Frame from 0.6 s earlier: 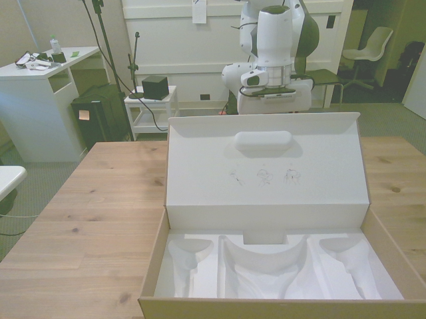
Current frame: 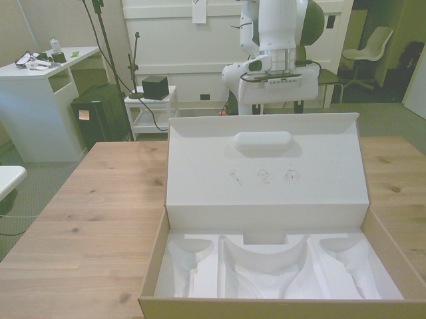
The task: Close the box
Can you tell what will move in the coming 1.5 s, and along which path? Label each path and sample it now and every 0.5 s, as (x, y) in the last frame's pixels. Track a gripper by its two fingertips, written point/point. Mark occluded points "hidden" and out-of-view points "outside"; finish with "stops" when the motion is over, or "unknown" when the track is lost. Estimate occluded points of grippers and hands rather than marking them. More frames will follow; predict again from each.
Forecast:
cardboard box with white interior: (275, 227) (275, 227) (276, 223) (280, 237)
robot gripper: (258, 138)/(297, 136) (251, 136)/(295, 134) (224, 136)/(277, 135) (205, 150)/(261, 150)

